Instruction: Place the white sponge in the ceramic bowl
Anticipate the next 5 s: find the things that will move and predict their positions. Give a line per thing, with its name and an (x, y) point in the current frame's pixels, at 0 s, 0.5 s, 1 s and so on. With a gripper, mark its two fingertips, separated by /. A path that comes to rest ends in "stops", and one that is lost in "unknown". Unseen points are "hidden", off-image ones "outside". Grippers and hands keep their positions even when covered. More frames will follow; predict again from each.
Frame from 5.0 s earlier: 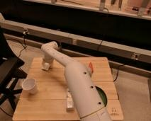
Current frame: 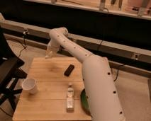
white sponge: (49, 55) (52, 56) (55, 57) (58, 58) (61, 59) (63, 60) (66, 60) (69, 61) (72, 62) (75, 63) (78, 64)
robot's right gripper: (53, 57)/(50, 55) (54, 57)/(51, 56) (58, 57)/(54, 56) (62, 58)/(58, 57) (65, 59)/(62, 58) (66, 60)/(62, 58) (69, 60)/(66, 58) (73, 60)/(69, 58) (75, 61)/(71, 59) (77, 63)/(74, 60) (82, 66)/(79, 63)

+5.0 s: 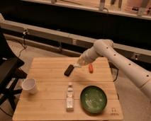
white sponge: (78, 64) (79, 66) (80, 67) (81, 69) (83, 70) (84, 71) (85, 73) (86, 74) (88, 76) (89, 77) (90, 78)
robot's right gripper: (82, 66)/(79, 63) (85, 68)/(82, 65) (87, 70)/(84, 67) (90, 72)/(87, 70) (91, 74)/(87, 71) (91, 76)/(88, 73) (92, 77)/(89, 74) (93, 78)/(89, 75) (93, 79)/(90, 76) (94, 80)/(90, 77) (94, 80)/(91, 77)

